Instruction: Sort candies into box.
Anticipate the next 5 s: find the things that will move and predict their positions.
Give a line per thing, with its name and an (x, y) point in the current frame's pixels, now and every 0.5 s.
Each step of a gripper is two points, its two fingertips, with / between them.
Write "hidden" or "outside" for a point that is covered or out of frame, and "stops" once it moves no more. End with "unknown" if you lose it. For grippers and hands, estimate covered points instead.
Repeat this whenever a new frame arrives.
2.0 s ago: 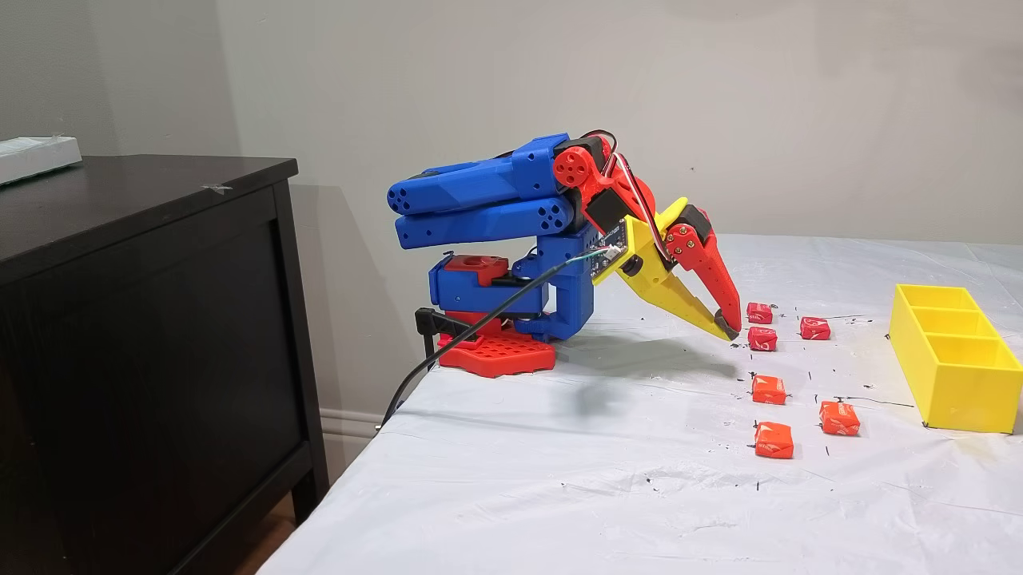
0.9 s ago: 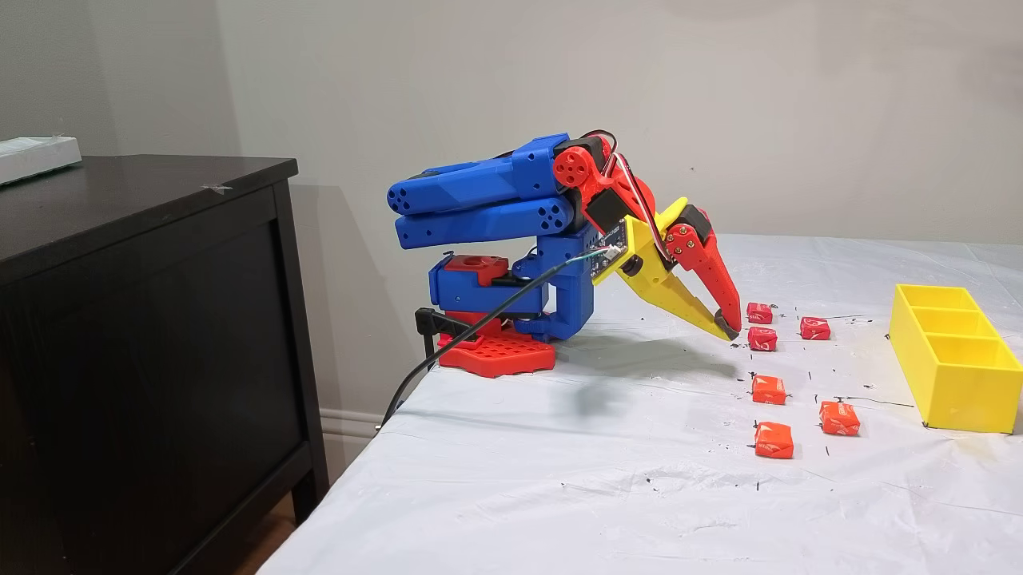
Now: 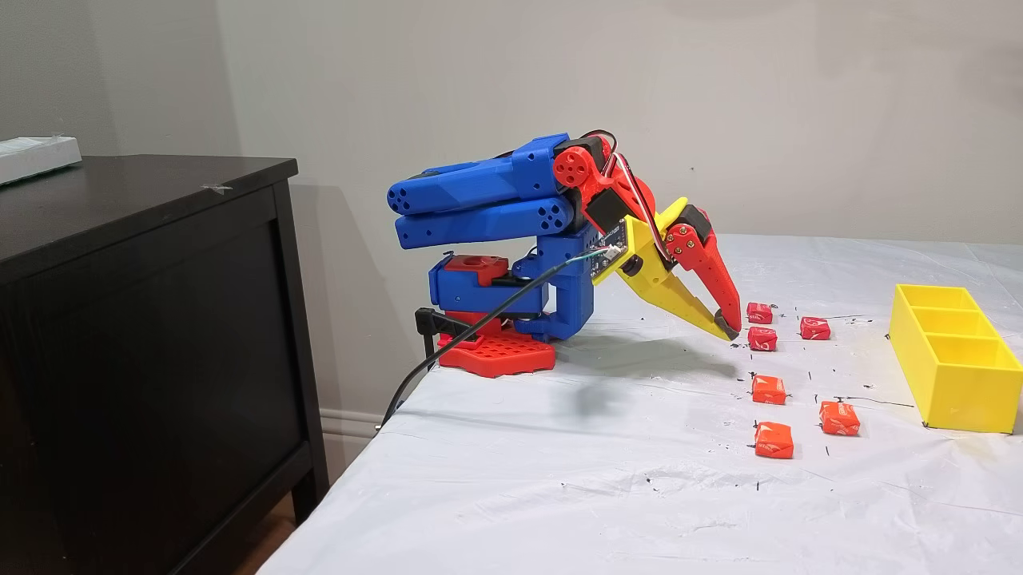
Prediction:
yellow and red gripper: (731, 339)/(739, 334) (732, 337)/(740, 332) (711, 324)/(721, 321) (720, 245)/(730, 241) (718, 239)/(728, 235) (729, 254)/(741, 252) (737, 267)/(772, 264) (736, 284)/(800, 278) (734, 307)/(802, 302) (737, 321)/(797, 315) (749, 311)/(779, 307)

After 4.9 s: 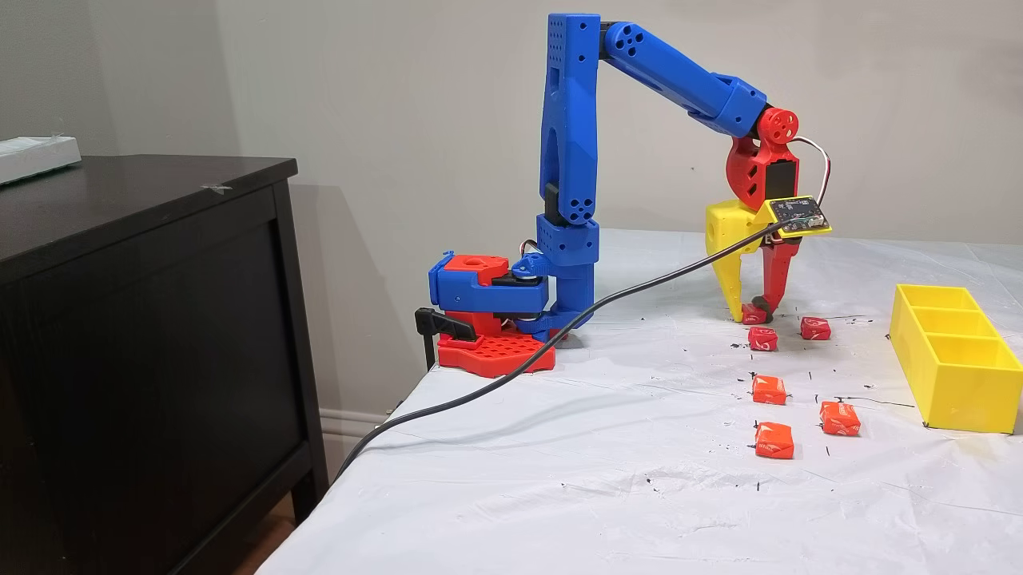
red wrapped candy: (756, 313) (804, 260) (856, 266) (909, 272) hidden hidden hidden hidden hidden hidden hidden
red wrapped candy: (815, 329) (815, 329) (815, 329) (815, 329) (815, 329) (815, 329) (815, 329) (815, 329) (815, 329) (815, 329) (831, 314)
yellow and red gripper: (739, 321)/(769, 318) (791, 270)/(818, 264) (844, 278)/(874, 269) (897, 286)/(929, 274) (912, 287)/(967, 265) (901, 285)/(953, 267) (845, 268)/(863, 262) (794, 297)/(838, 292) (793, 319)/(847, 316) (797, 332)/(851, 328) (814, 322)/(846, 318)

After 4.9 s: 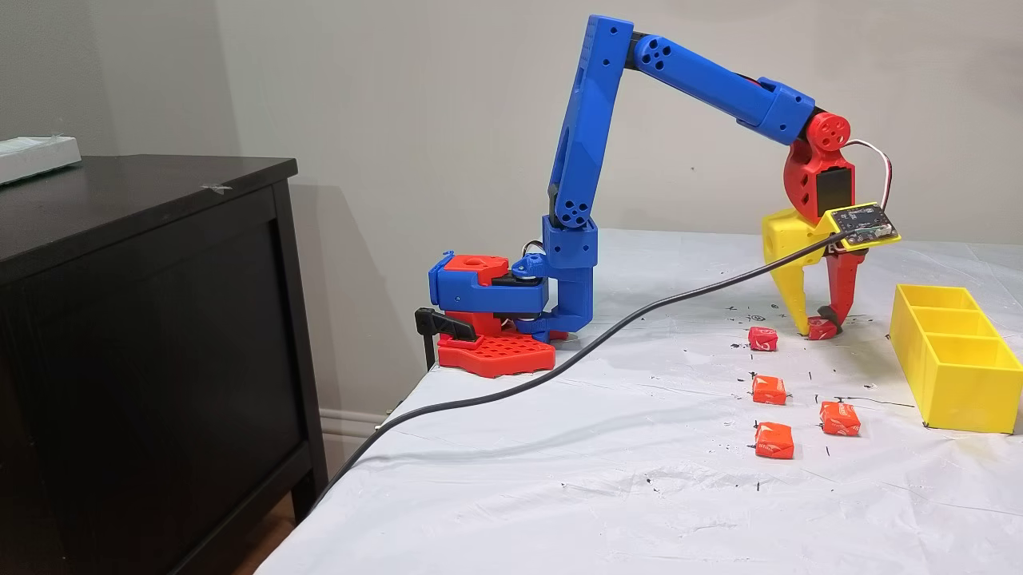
red wrapped candy: (822, 327) (868, 262) (933, 265) (950, 283) hidden hidden hidden hidden hidden hidden hidden
yellow and red gripper: (804, 334)/(836, 332) (852, 273)/(884, 262) (918, 278)/(952, 263) (934, 297)/(971, 282) (927, 307)/(989, 285) (893, 295)/(939, 280) (818, 292)/(837, 289) (751, 312)/(794, 308) (743, 330)/(812, 321) (736, 345)/(794, 340) (737, 345)/(767, 342)

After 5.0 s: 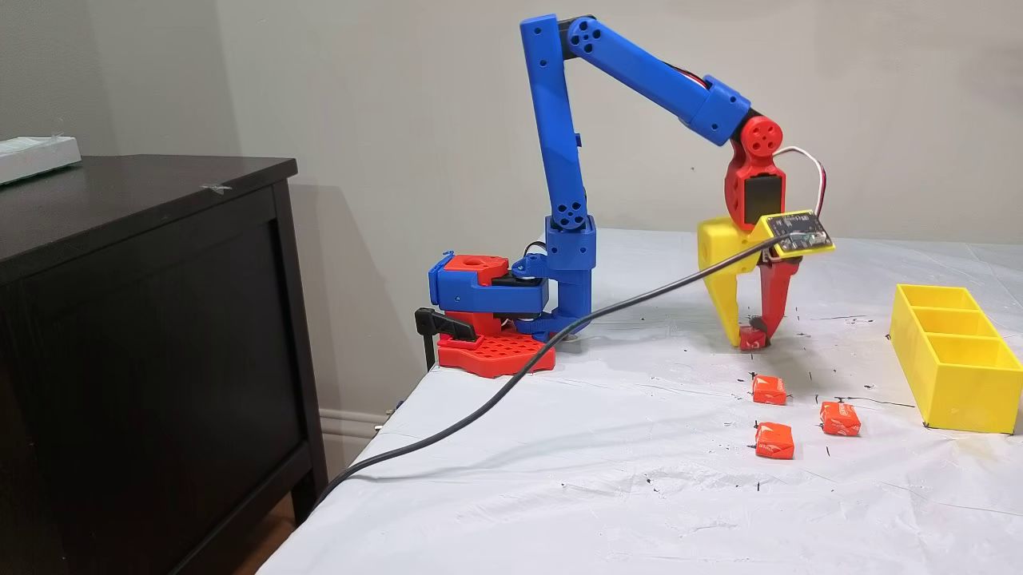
red wrapped candy: (753, 337) (895, 256) (956, 291) hidden hidden hidden hidden hidden hidden hidden hidden
yellow and red gripper: (737, 345)/(767, 342) (879, 270)/(914, 257) (940, 308)/(978, 294) (941, 319)/(999, 299) (943, 330)/(1019, 304) (916, 327)/(942, 319) (808, 331)/(821, 330) (770, 347)/(805, 347) (753, 366)/(817, 365) (747, 379)/(818, 379) (748, 388)/(811, 390)

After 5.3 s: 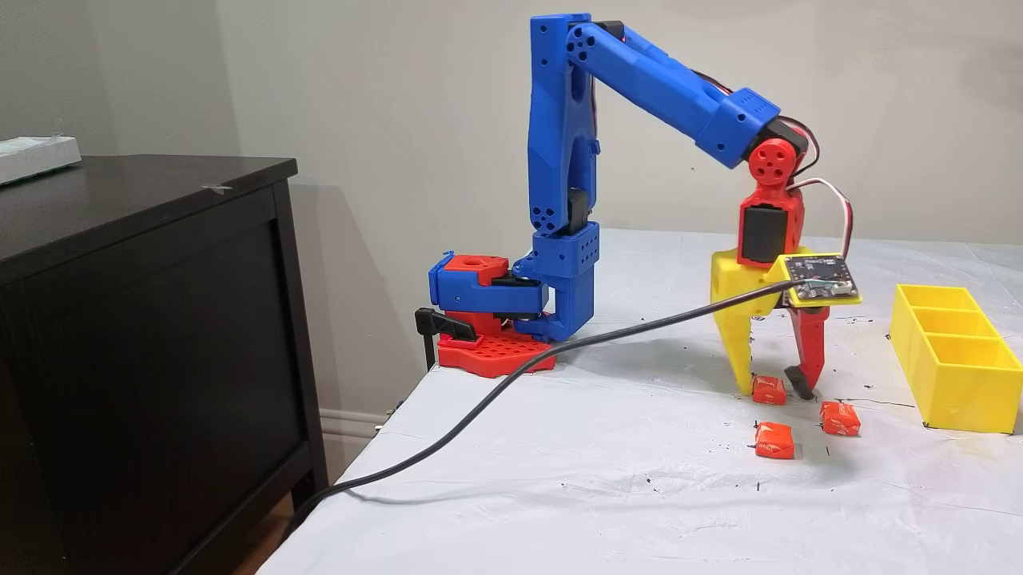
orange wrapped candy: (769, 390) (776, 382) (827, 316) (899, 238) hidden hidden hidden hidden hidden hidden hidden
yellow and red gripper: (748, 395)/(807, 398) (757, 388)/(795, 388) (809, 326)/(848, 318) (883, 249)/(923, 236) (898, 256)/(945, 240) (904, 264)/(962, 244) (911, 272)/(979, 249) (904, 274)/(954, 257) (891, 272)/(909, 267) (865, 285)/(882, 282) (822, 324)/(866, 320)

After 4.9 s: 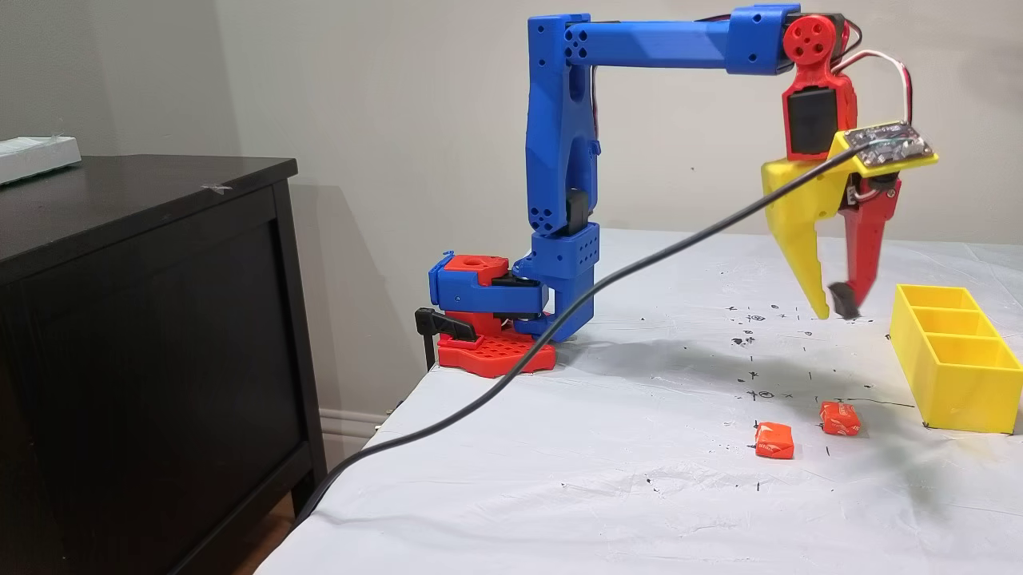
orange wrapped candy: (839, 418) (839, 418) (839, 418) (839, 418) (839, 418) (836, 418) (833, 417) (883, 334) (923, 289) (943, 288) (940, 299)
yellow and red gripper: (825, 318)/(852, 316) (814, 342)/(905, 332) (812, 366)/(907, 361) (810, 390)/(909, 390) (809, 410)/(906, 415) (810, 417)/(879, 419) (810, 423)/(852, 423) (866, 345)/(906, 336) (907, 301)/(947, 290) (927, 302)/(966, 288) (924, 313)/(963, 300)

